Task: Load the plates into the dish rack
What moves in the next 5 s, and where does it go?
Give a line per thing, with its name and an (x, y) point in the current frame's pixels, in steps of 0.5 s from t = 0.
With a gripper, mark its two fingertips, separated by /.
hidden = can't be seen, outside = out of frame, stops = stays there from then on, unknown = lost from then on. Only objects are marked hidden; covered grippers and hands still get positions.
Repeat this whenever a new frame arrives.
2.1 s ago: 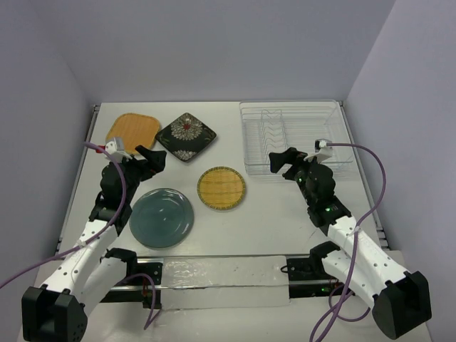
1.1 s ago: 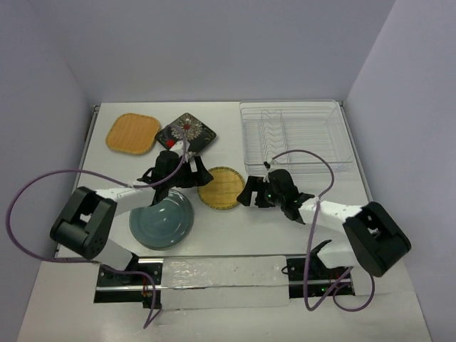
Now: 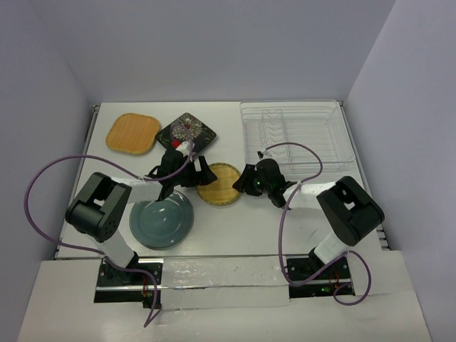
round yellow woven plate: (219, 184) (219, 185) (220, 186) (226, 175) (249, 133) (276, 98) (289, 104) (281, 106) (275, 107) (273, 106) (270, 106)
robot's left gripper: (200, 179)/(217, 178) (201, 180)/(217, 178) (203, 182)/(219, 180) (201, 178)/(217, 177) (165, 153)/(184, 147) (153, 162)/(174, 154) (142, 168)/(163, 157) (139, 167)/(159, 155) (138, 163)/(158, 151) (141, 159)/(161, 148) (143, 158)/(163, 148)
robot's right gripper: (233, 186)/(241, 188) (234, 188)/(240, 190) (233, 188)/(238, 191) (234, 185)/(235, 185) (266, 129)/(266, 129) (287, 98)/(287, 98) (295, 99)/(295, 98) (284, 95)/(284, 95) (279, 97)/(279, 96) (279, 96)/(279, 96) (276, 98)/(276, 97)

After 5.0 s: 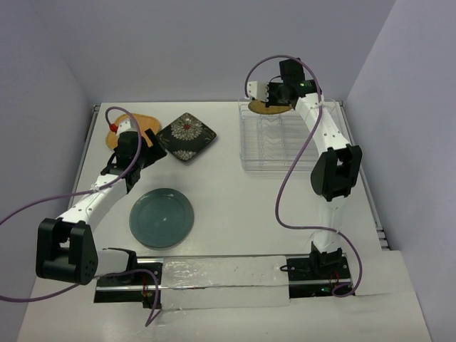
round yellow woven plate: (270, 106) (269, 114) (271, 117) (271, 113) stops
round teal plate: (162, 218) (162, 218) (162, 218) (162, 218) (162, 218) (162, 218) (162, 218) (162, 218) (166, 220) (170, 223) (173, 233)
robot's left gripper: (143, 158)/(163, 148) (143, 158)/(163, 147) (143, 158)/(163, 148) (139, 164)/(158, 152) (134, 174)/(152, 158) (122, 206)/(133, 184) (123, 220)/(133, 198) (128, 216)/(138, 195) (134, 209)/(144, 190) (141, 207)/(149, 189) (149, 207)/(158, 189)
robot's right gripper: (276, 98)/(276, 97) (273, 106)/(273, 105) (270, 112)/(271, 100) (268, 89)/(276, 68) (257, 87)/(271, 67) (196, 132)/(212, 122) (179, 187)/(195, 180) (178, 203)/(193, 199) (179, 212)/(190, 210) (183, 208)/(189, 209) (180, 208)/(184, 209)

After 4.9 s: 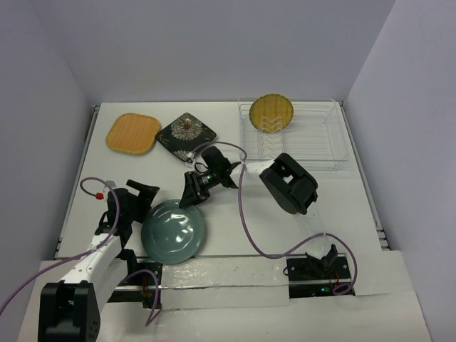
round teal plate: (173, 232) (174, 239) (172, 239) (198, 166) (258, 73) (291, 100) (280, 109) (271, 116) stops
robot's left gripper: (149, 207)/(158, 188) (150, 207)/(158, 189) (149, 207)/(158, 189) (137, 175)/(146, 157) (129, 170)/(140, 151) (124, 166)/(136, 147) (124, 166)/(137, 146) (125, 167)/(139, 149) (126, 166)/(141, 148) (130, 166)/(145, 148) (134, 161)/(149, 144)
robot's right gripper: (179, 207)/(184, 208) (188, 222)/(191, 222) (191, 223)/(192, 223) (214, 147)/(215, 147) (278, 70)/(279, 69) (305, 90)/(306, 89) (293, 99)/(293, 98) (283, 104)/(283, 104) (281, 106)/(281, 105) (279, 99)/(284, 82) (272, 95)/(282, 75)

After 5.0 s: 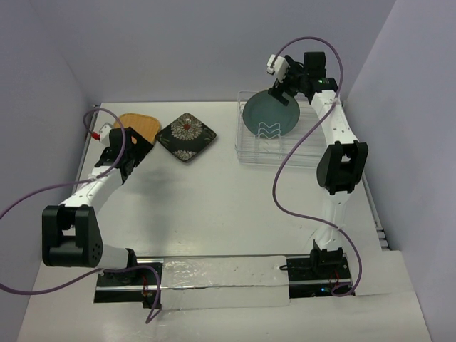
black square floral plate: (186, 137) (186, 137) (188, 135) (191, 133) (192, 138) (195, 167) (195, 167) (200, 172) (219, 148) (265, 105) (277, 119)
robot's left gripper: (134, 162)/(148, 145) (158, 153)/(169, 137) (169, 149)/(179, 135) (175, 144)/(177, 141) (175, 146)/(175, 146) (173, 167)/(173, 167) (173, 168)/(173, 168) (178, 171)/(178, 171) (171, 154)/(183, 151) (155, 144)/(171, 138) (151, 143)/(167, 134)
robot's right gripper: (273, 96)/(283, 75) (259, 70)/(279, 59) (256, 104)/(275, 106) (257, 110)/(276, 113) (258, 115)/(277, 115) (228, 144)/(242, 134) (219, 170)/(231, 161) (215, 165)/(217, 163) (233, 137)/(234, 136) (278, 95)/(278, 93) (281, 103)/(281, 101)

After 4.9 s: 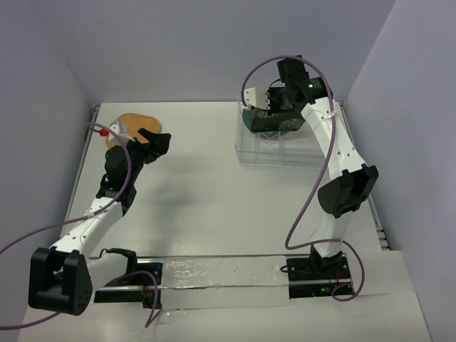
black square floral plate: (278, 118) (276, 121) (273, 123) (270, 126) stops
orange square woven plate: (133, 133) (133, 133) (133, 133) (133, 133) (133, 133) (133, 133) (133, 133) (133, 133) (134, 132) (136, 129) (158, 132)
robot's left gripper: (152, 142)/(168, 134) (147, 144)/(163, 135) (145, 145)/(160, 135) (146, 146)/(161, 136) (146, 146)/(161, 136) (141, 149)/(156, 137) (126, 157)/(136, 138) (125, 158)/(131, 139) (124, 150)/(126, 135) (127, 143)/(127, 141) (139, 141)/(140, 139)
robot's right gripper: (280, 104)/(280, 103) (277, 106)/(277, 104) (271, 115)/(271, 114) (269, 117)/(269, 115) (265, 116)/(266, 108) (264, 114)/(268, 92) (255, 93)/(269, 68) (254, 100)/(277, 95) (271, 101)/(294, 101) (284, 104)/(307, 107) (255, 120)/(273, 116)

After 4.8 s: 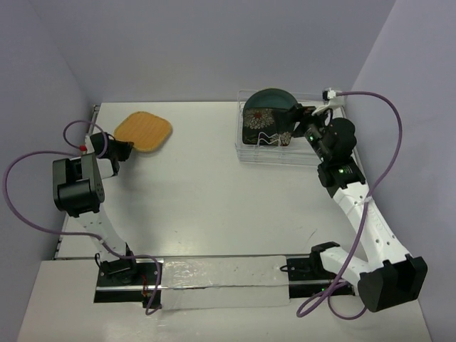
orange square woven plate: (142, 132) (177, 132) (196, 135) (205, 139) (227, 129) (272, 109) (277, 124) (273, 124) (271, 123) (273, 126) (274, 130)
robot's left gripper: (132, 144)/(132, 143) (163, 134)/(164, 133) (176, 139)/(177, 139) (177, 139)/(178, 139) (171, 131)/(182, 129) (152, 129)/(168, 123) (150, 131)/(166, 123) stops
robot's right gripper: (273, 110)/(295, 109) (227, 141)/(242, 135) (221, 143)/(235, 136) (221, 139)/(222, 138) (240, 125)/(241, 124) (278, 97)/(278, 95) (271, 118)/(270, 116) (267, 114)/(267, 112) (266, 114)/(266, 113) (267, 113)/(267, 112) (270, 119)/(270, 118)

